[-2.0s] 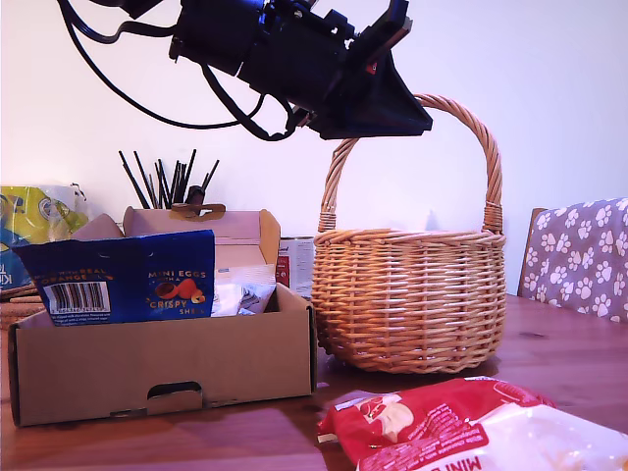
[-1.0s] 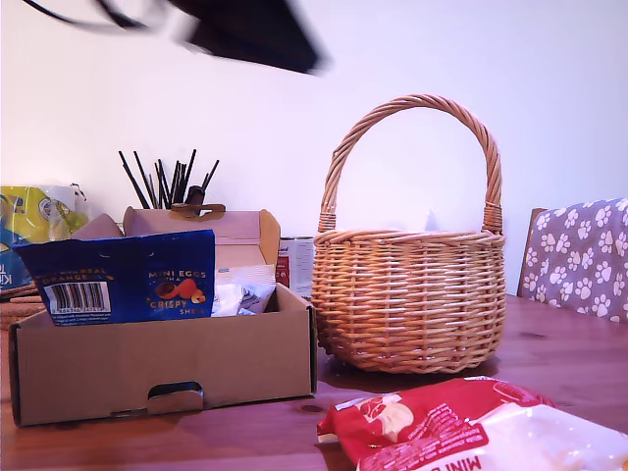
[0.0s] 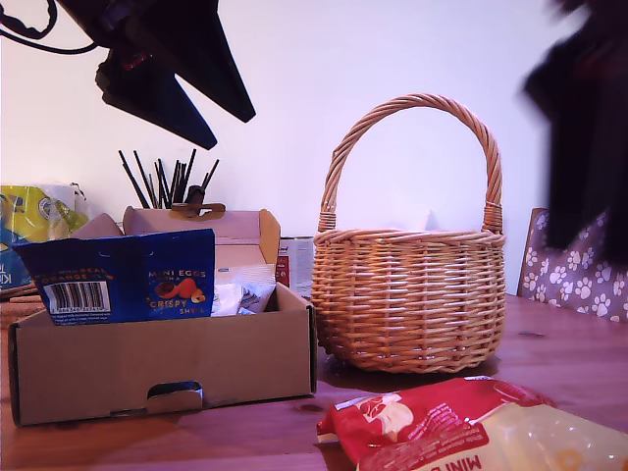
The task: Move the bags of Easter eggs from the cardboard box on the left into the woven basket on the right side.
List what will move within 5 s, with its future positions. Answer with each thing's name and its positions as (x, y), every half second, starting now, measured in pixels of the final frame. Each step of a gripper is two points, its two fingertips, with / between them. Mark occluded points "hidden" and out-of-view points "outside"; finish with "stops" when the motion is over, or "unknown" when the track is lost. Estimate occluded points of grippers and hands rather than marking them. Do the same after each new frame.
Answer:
red and cream Maltesers bag: (473, 438) (473, 438) (432, 443) (425, 443) (444, 316) (463, 190) (466, 97) (409, 137) hidden hidden hidden
blue mini eggs bag: (126, 304) (126, 304) (126, 304) (126, 304) (126, 304) (126, 304) (126, 302) (130, 294) (135, 286) (141, 289) (159, 260)
robot's left gripper: (213, 145)/(250, 121) (210, 147)/(247, 123) (210, 147)/(247, 123) (210, 147)/(247, 123) (199, 150)/(237, 135) (147, 185)/(180, 169) (151, 227)/(177, 220) (162, 288)/(190, 301) (140, 282)/(169, 297) (144, 281)/(173, 297) (148, 332)/(160, 339)
robot's right gripper: (587, 269)/(544, 255) (463, 439)/(464, 369) outside/(414, 405) outside/(403, 430) (402, 460)/(406, 452) (405, 147)/(406, 147) (465, 52)/(467, 52) (400, 93)/(401, 93) (412, 191)/(417, 190) (367, 132)/(398, 131) outside

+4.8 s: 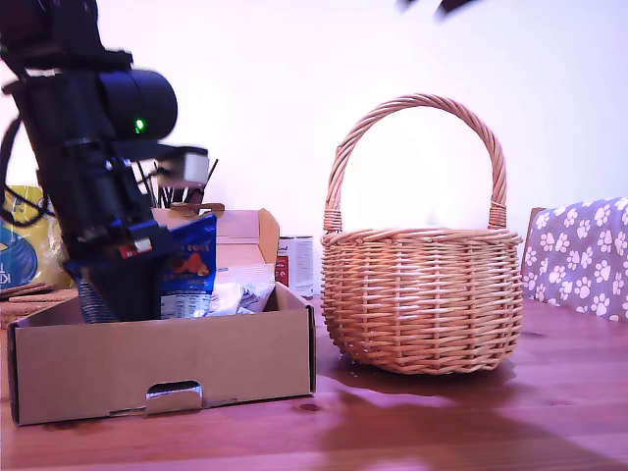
blue mini eggs bag: (145, 292) (179, 211) (212, 130) (336, 60) (391, 122) (397, 204) (398, 268) stops
robot's left gripper: (130, 332)/(154, 347) (157, 331)/(161, 333) (206, 184)/(208, 184) (336, 72)/(338, 71) (401, 146)/(404, 146) (383, 182)/(405, 184) (356, 125)/(389, 123) (233, 159)/(234, 159) (163, 178)/(179, 180) (153, 268)/(185, 279) (145, 328)/(176, 337)
robot's right gripper: (408, 2)/(443, 9) outside outside outside outside outside outside outside (548, 1)/(550, 2) outside outside

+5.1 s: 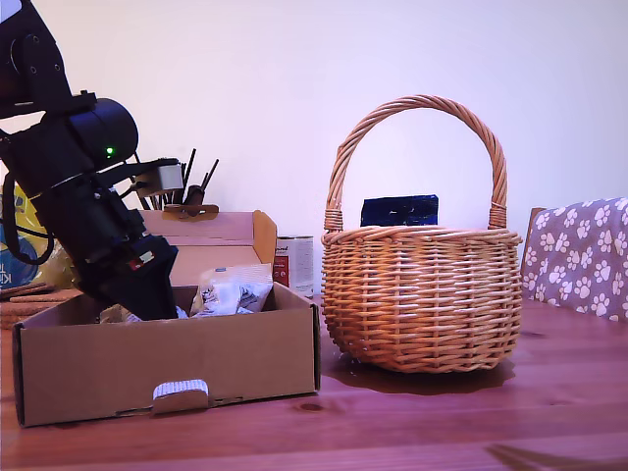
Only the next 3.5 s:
shiny white sweets bag: (144, 334) (125, 313) (156, 209) (286, 109) (383, 138) (399, 179) hidden hidden
robot's left gripper: (145, 330)/(171, 338) (143, 323)/(150, 325) (160, 187)/(166, 185) (288, 98)/(294, 92) (394, 82)/(404, 77) (407, 131)/(421, 129) (386, 150)/(430, 148) (271, 134)/(294, 135)

